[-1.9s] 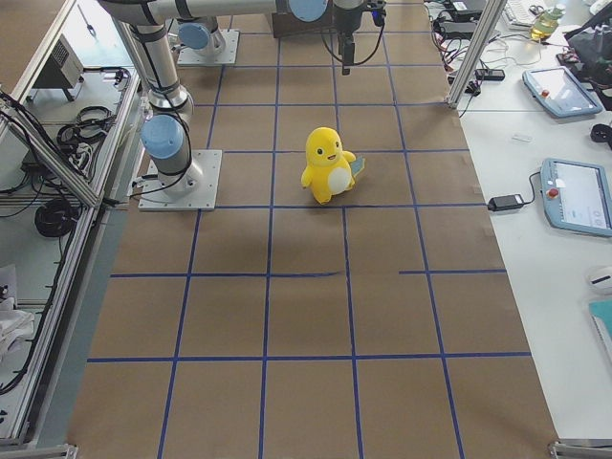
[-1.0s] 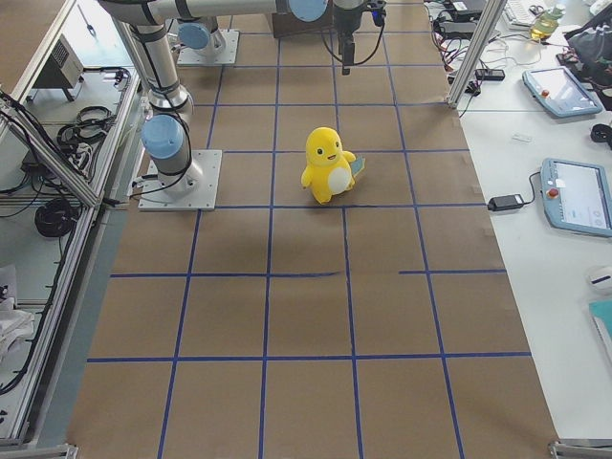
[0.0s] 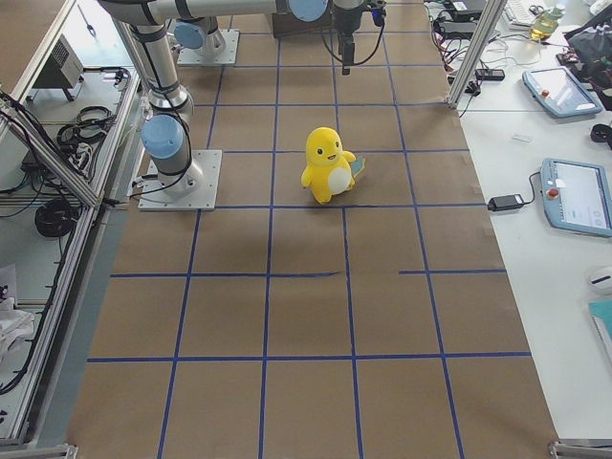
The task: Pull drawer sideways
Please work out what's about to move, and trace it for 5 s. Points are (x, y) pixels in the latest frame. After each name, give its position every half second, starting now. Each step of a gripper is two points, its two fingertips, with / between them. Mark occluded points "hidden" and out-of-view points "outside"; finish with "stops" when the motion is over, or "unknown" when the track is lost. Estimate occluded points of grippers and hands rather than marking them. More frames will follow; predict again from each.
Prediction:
robot's left gripper: (322, 2)/(331, 18) outside/(322, 17) outside/(322, 10) outside/(318, 13) outside/(317, 11) outside/(318, 7) outside/(318, 6) stops

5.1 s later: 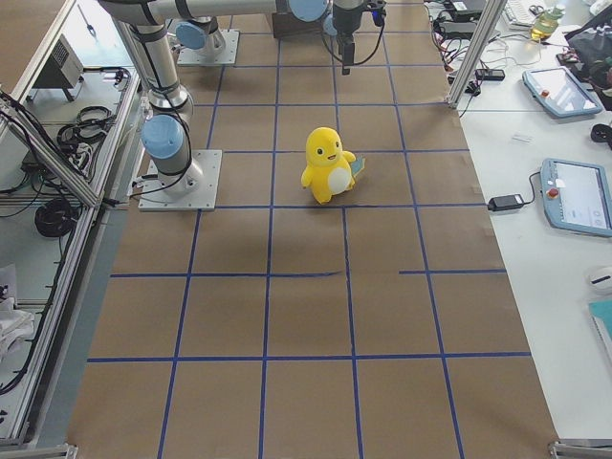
robot's left gripper: outside/(318, 1) outside outside outside outside outside outside outside/(320, 2) outside/(321, 4) (324, 1)/(323, 7) (327, 3)/(326, 8)

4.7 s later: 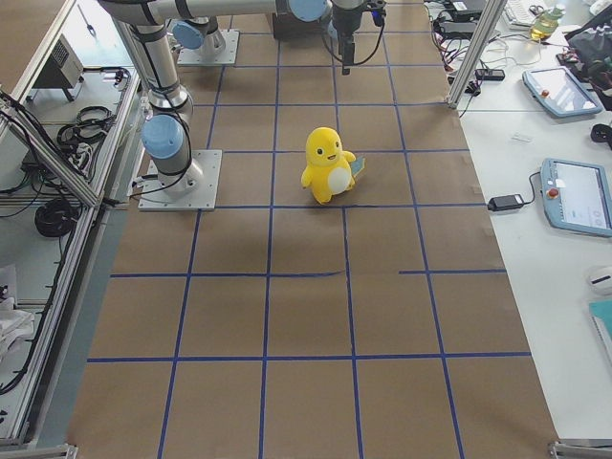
robot's left gripper: (325, 2)/(324, 7) (327, 3)/(326, 9) (328, 5)/(327, 10) (329, 7)/(328, 12) (330, 8)/(328, 13) (330, 6)/(328, 14) (334, 2)/(329, 22) (333, 8)/(330, 28) outside/(329, 2) outside outside

